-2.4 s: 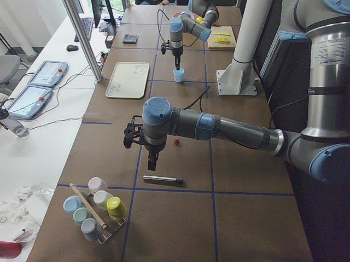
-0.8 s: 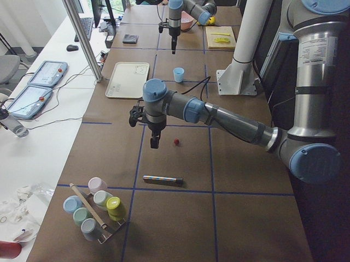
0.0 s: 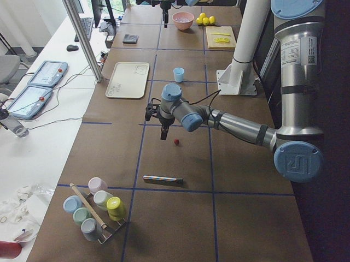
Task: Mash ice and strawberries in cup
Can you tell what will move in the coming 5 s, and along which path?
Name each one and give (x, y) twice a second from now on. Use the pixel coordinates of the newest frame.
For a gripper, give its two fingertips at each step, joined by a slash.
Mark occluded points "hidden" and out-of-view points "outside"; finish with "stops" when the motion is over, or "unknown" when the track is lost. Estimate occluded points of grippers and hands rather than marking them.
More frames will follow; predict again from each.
robot's left gripper: (163, 140)/(165, 126) (167, 145)/(169, 132) (171, 147)/(173, 135) (173, 147)/(175, 135) (174, 146)/(176, 136) (174, 145)/(176, 136) stops

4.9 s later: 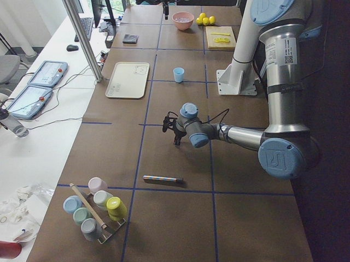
robot's left gripper: (175, 144)/(176, 139) (179, 137)/(180, 133) (182, 113)/(182, 108) (183, 82)/(183, 79) (181, 69)/(181, 66) (179, 71)/(179, 68) (180, 72)/(180, 69) (179, 71)/(179, 68) (178, 72)/(178, 65) (175, 78)/(176, 68) (168, 87)/(170, 77)
robot's right gripper: (165, 19)/(164, 14) (165, 19)/(163, 13) (164, 17)/(163, 11) (165, 12)/(163, 6) (167, 8)/(164, 2) (167, 8)/(165, 2) (167, 8)/(165, 2) (167, 8)/(165, 2) (167, 8)/(165, 2) (167, 6)/(165, 1) (171, 4)/outside

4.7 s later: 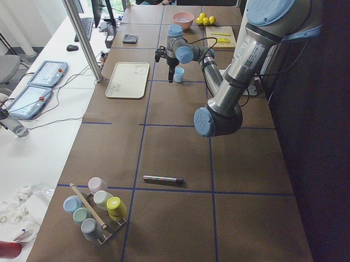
robot's left gripper: (172, 81)/(174, 72) (164, 94)/(167, 84) (156, 115)/(162, 104) (147, 142)/(154, 128) (142, 165)/(148, 150) (145, 183)/(148, 167) (147, 185)/(151, 169) (150, 187)/(153, 171) (150, 186)/(153, 172) stops

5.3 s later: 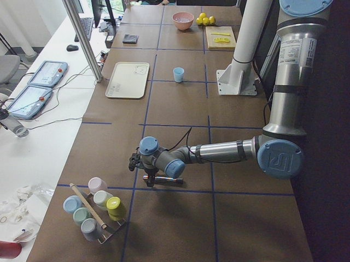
steel muddler with black tip: (163, 180) (163, 176) (162, 171) (154, 155) (143, 131) (137, 108) (144, 87) (154, 71) (164, 58) (168, 56) (170, 56)
robot's left gripper: (153, 185)/(156, 173) (154, 183)/(155, 176) (154, 176)/(155, 172) (146, 158)/(147, 153) (133, 134)/(135, 130) (125, 105)/(129, 102) (132, 81)/(136, 78) (150, 57)/(154, 54) (157, 52)/(160, 49) (162, 50)/(166, 47) (162, 50)/(166, 48)

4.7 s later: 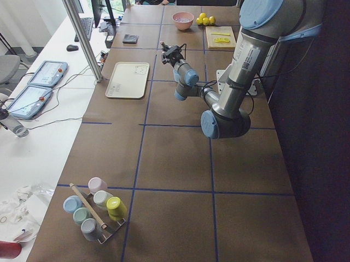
steel muddler with black tip: (170, 56) (170, 57) (171, 58) (172, 59) (173, 61) stops
robot's left gripper: (163, 49)/(166, 47) (163, 51)/(166, 49) (165, 52)/(168, 50) (168, 54)/(171, 51) (168, 55)/(171, 53) stops

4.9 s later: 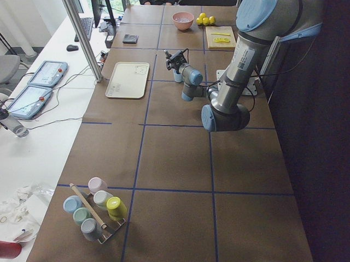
steel muddler with black tip: (173, 64) (166, 61) (158, 58) (152, 67) (148, 89) (146, 113) (153, 140) (161, 168) (163, 176) (163, 177) (163, 179)
robot's left gripper: (167, 59)/(170, 56) (165, 47)/(169, 45) (158, 40)/(161, 37) (142, 60)/(145, 57) (135, 90)/(137, 86) (146, 127)/(147, 122) (153, 160)/(154, 155) (155, 173)/(155, 168) (154, 177)/(154, 172) (155, 179)/(155, 174) (156, 180)/(156, 174)

